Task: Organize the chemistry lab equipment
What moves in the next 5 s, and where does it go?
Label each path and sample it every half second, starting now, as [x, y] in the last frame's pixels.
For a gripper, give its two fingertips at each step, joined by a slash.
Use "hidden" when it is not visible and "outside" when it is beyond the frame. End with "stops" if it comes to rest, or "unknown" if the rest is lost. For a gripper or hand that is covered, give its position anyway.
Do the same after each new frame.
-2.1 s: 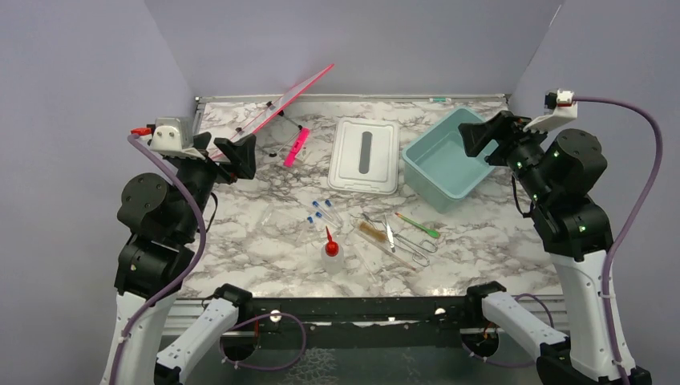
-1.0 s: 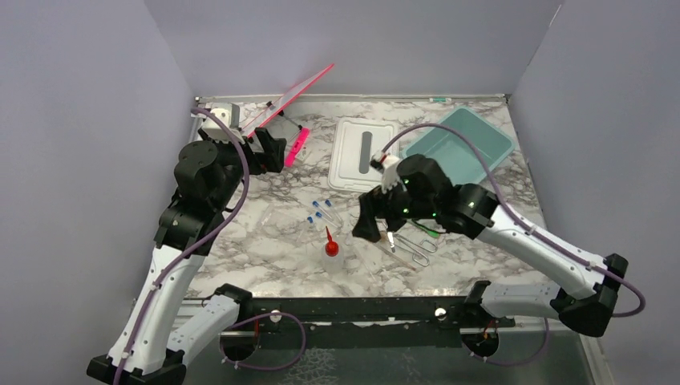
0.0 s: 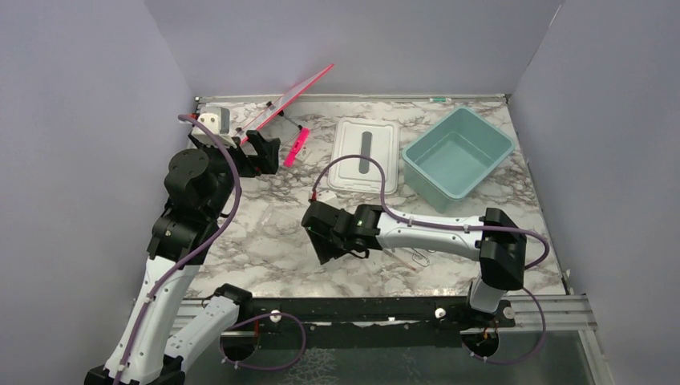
robot's left gripper: [240, 137]/[277, 138] [237, 138]/[274, 139] [251, 137]/[286, 141] [261, 141]/[293, 143] [266, 135]/[298, 137] [266, 135]/[298, 138] [259, 137]/[291, 138] [261, 164]/[292, 160] [239, 183]/[271, 172] [236, 185]/[268, 173] [231, 186]/[264, 173]
robot's right gripper: [321, 255]/[339, 246] [346, 173]/[367, 169] [445, 114]/[465, 120] [452, 138]/[468, 146] [445, 137]/[462, 146] [444, 139]/[465, 149] [456, 114]/[481, 123] [355, 176]/[375, 170] [318, 241]/[332, 235] [312, 238]/[322, 234] [316, 228]/[321, 226]

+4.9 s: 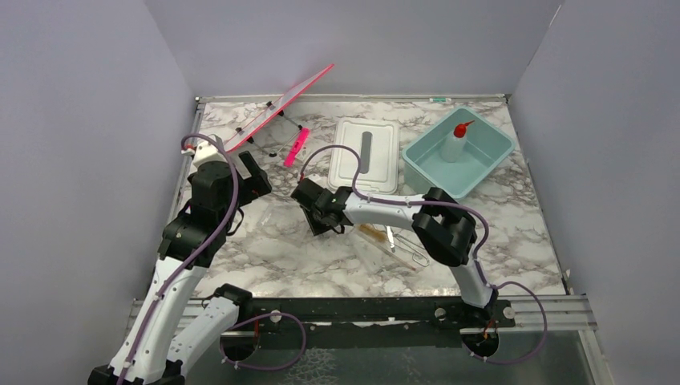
blue-capped test tube: hidden hidden [317, 185] [318, 178] [317, 175] [316, 172] [314, 169] [313, 170] [315, 171] [316, 171] hidden
robot's left gripper: [231, 185]/[264, 173] [238, 191]/[269, 179] [279, 198]/[302, 194] [314, 186]/[321, 185] [317, 188]/[322, 188] [320, 186]/[323, 186] [314, 178]/[316, 179] [313, 173]/[315, 175] [313, 180]/[315, 182] [307, 175]/[316, 185] [244, 127]/[274, 134]
robot's right gripper: [316, 229]/[322, 226] [317, 227]/[319, 226] [316, 189]/[318, 189] [317, 180]/[318, 180] [318, 174]/[320, 175] [314, 174]/[316, 175] [313, 160]/[323, 162] [311, 160]/[325, 162] [313, 161]/[319, 161] [315, 163]/[318, 164] [316, 179]/[319, 178]

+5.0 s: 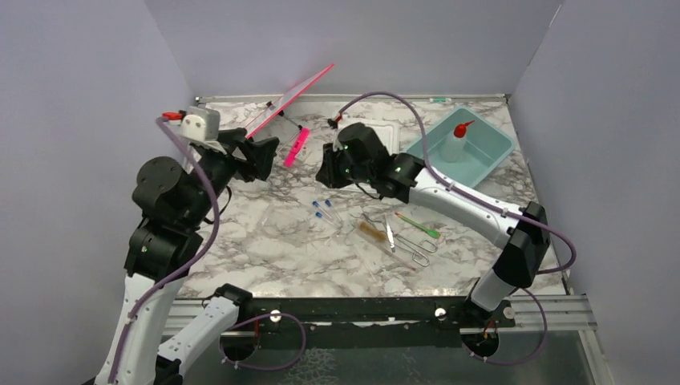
robot's left gripper: [248, 128]/[277, 136] [216, 132]/[248, 126] [219, 136]/[251, 128] [222, 141]/[254, 133] [223, 141]/[254, 133] [224, 142]/[255, 134] [225, 144]/[257, 136] [225, 144]/[256, 136] [223, 144]/[256, 136] [229, 150]/[264, 143] [250, 157]/[281, 154]
robot's right gripper: [318, 177]/[321, 176] [293, 210]/[295, 208] [288, 224]/[290, 221] [288, 231]/[290, 228] [284, 230]/[286, 227] [286, 229]/[288, 226] [287, 230]/[289, 227] [287, 235]/[290, 231] [280, 242]/[294, 225] [303, 202]/[315, 196] [331, 210]/[337, 208]

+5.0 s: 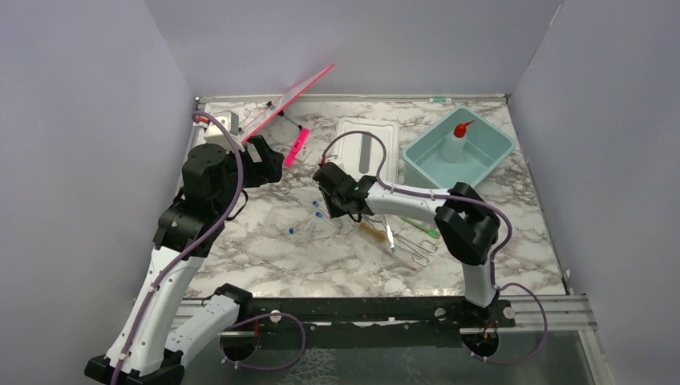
robot's left gripper: [251, 157]/[281, 154] [256, 157]/[285, 154] [260, 157]/[287, 155] [276, 164]/[299, 161] [308, 167]/[319, 164] [314, 163]/[318, 162] [316, 167]/[318, 167] [315, 170]/[317, 172] [316, 172]/[318, 175] [315, 174]/[317, 177] [292, 170]/[311, 186]
robot's right gripper: [332, 211]/[337, 208] [336, 213]/[341, 211] [337, 213]/[339, 212] [334, 199]/[336, 198] [314, 179]/[316, 178] [312, 178]/[313, 177] [310, 179]/[313, 178] [312, 154]/[322, 148] [305, 166]/[314, 162] [305, 172]/[309, 170] [315, 171]/[317, 170]

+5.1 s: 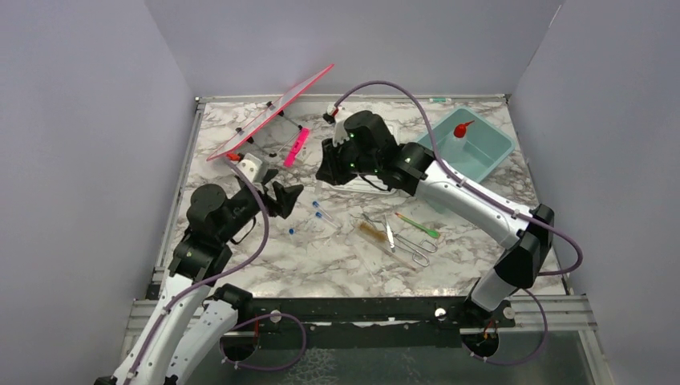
robot's left gripper: [279, 170]/[302, 184] [212, 162]/[243, 155] [201, 159]/[232, 149] [198, 166]/[229, 154] [198, 168]/[229, 157] [199, 169]/[230, 158] [200, 169]/[231, 158] [225, 172]/[261, 165] [238, 171]/[273, 168] [245, 171]/[280, 170] [260, 169]/[292, 173]
robot's right gripper: [317, 176]/[320, 175] [298, 226]/[299, 223] [294, 232]/[295, 230] [294, 231]/[296, 229] [295, 234]/[297, 231] [294, 239]/[301, 230] [294, 220]/[306, 209] [315, 204]/[326, 200] [315, 211]/[325, 207] [316, 204]/[323, 201] [323, 201]/[325, 200]

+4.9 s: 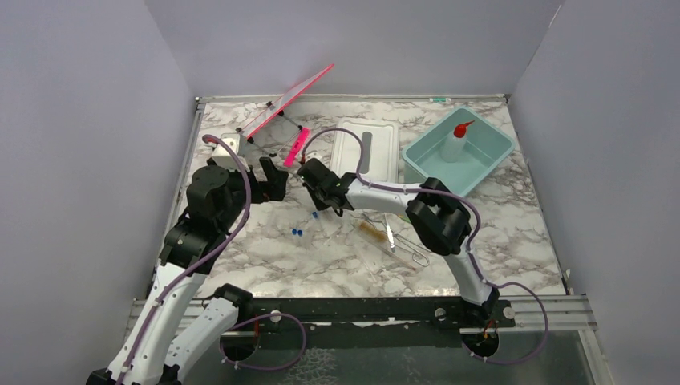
robot's left gripper: [253, 170]/[287, 172] [277, 173]/[305, 179] [313, 174]/[322, 176] [317, 169]/[319, 170] [313, 171]/[316, 173] [311, 172]/[313, 175] [309, 175]/[312, 177] [309, 177]/[311, 179] [293, 167]/[308, 179] [246, 152]/[271, 157] [252, 150]/[278, 154]
robot's right gripper: [319, 201]/[322, 200] [316, 169]/[318, 168] [306, 149]/[308, 149] [303, 156]/[310, 154] [299, 152]/[310, 149] [305, 165]/[309, 163] [306, 165]/[308, 164] [303, 163]/[306, 162] [304, 162]/[306, 160] [304, 197]/[307, 195] [304, 222]/[305, 219]

